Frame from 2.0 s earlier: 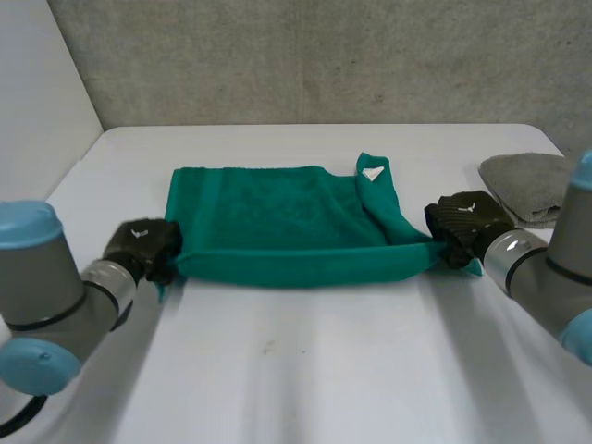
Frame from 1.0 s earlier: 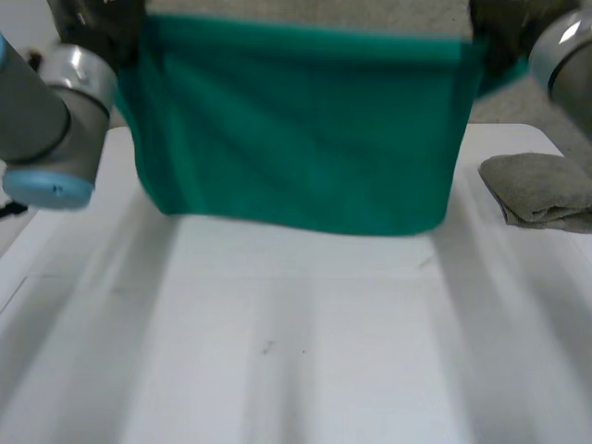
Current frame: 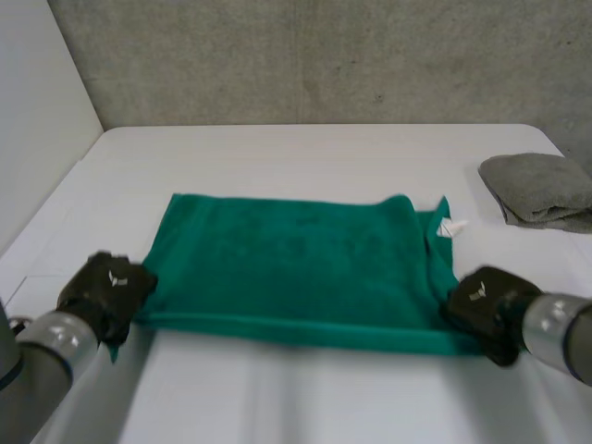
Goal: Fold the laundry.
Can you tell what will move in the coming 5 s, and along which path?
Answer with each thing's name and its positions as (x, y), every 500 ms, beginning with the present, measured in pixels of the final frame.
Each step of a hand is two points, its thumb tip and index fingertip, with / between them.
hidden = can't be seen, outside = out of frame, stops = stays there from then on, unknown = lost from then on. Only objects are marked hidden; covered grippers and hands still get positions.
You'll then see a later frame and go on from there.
green towel: (305, 276) (310, 291) (310, 236) (310, 181) (310, 204) (300, 78) (296, 191) (310, 308) (326, 257) (323, 255) (321, 252)
left robot hand: (128, 328)/(151, 294) (142, 319)/(162, 290) (83, 221)/(98, 187) (23, 123)/(35, 84) (111, 181)/(130, 154) outside (162, 223)/(171, 194) (127, 356)/(153, 328) (190, 208)/(199, 186) (177, 231)/(191, 188) (164, 253)/(183, 190)
right robot hand: (487, 350)/(448, 317) (487, 360)/(448, 314) outside outside (517, 179)/(494, 159) outside (446, 214)/(427, 180) (524, 354)/(477, 323) (464, 228)/(450, 206) (475, 257)/(459, 224) (486, 286)/(469, 241)

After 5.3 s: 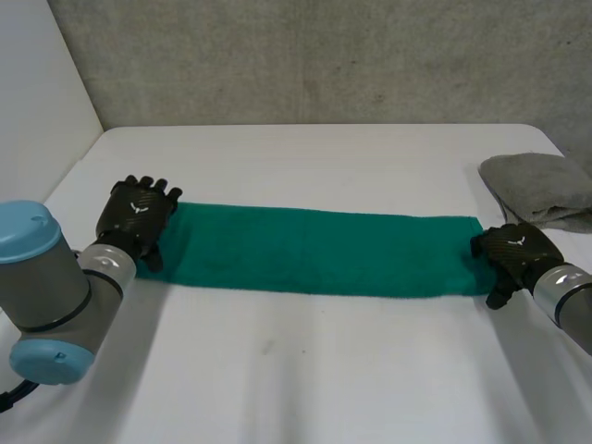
green towel: (320, 251) (353, 255) (325, 263) (303, 264) (299, 264) (285, 264) (272, 265) (272, 265) (280, 261) (292, 258) (293, 258)
left robot hand: (156, 266)/(178, 191) (155, 264)/(176, 186) (156, 261)/(178, 182) (184, 257)/(210, 177) (212, 249)/(240, 167) (230, 236)/(261, 151) (249, 224)/(281, 135) (247, 206)/(287, 108) (248, 213)/(287, 115) (249, 218)/(288, 121) (250, 221)/(288, 125)
right robot hand: (493, 303)/(475, 252) (457, 230)/(433, 189) (308, 253)/(266, 212) (327, 259)/(294, 221) (377, 244)/(356, 205) (348, 260)/(326, 204) (319, 277)/(295, 203) (298, 311)/(275, 247) (304, 292)/(283, 243) (321, 289)/(298, 240) (322, 304)/(298, 247)

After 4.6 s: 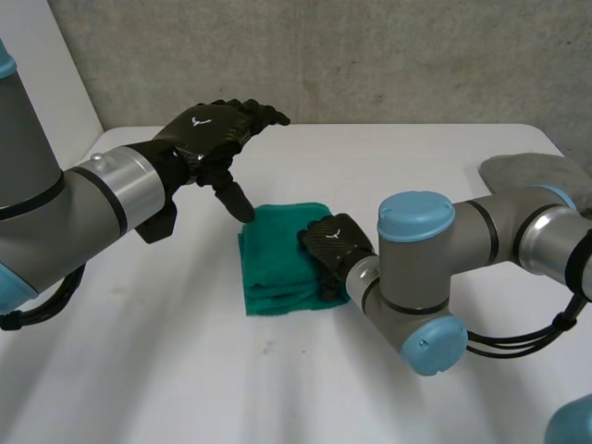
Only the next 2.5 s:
green towel: (293, 258) (293, 258) (295, 256) (395, 226) (495, 195) (555, 177)
left robot hand: (249, 218)/(288, 122) (250, 221)/(288, 126) (251, 221)/(289, 124) (251, 229)/(288, 135) (252, 237)/(288, 146) (253, 241)/(288, 153)
right robot hand: (327, 295)/(302, 241) (321, 306)/(297, 248) (319, 279)/(298, 241) (420, 244)/(406, 206) (520, 210)/(513, 171) (581, 189)/(578, 151)

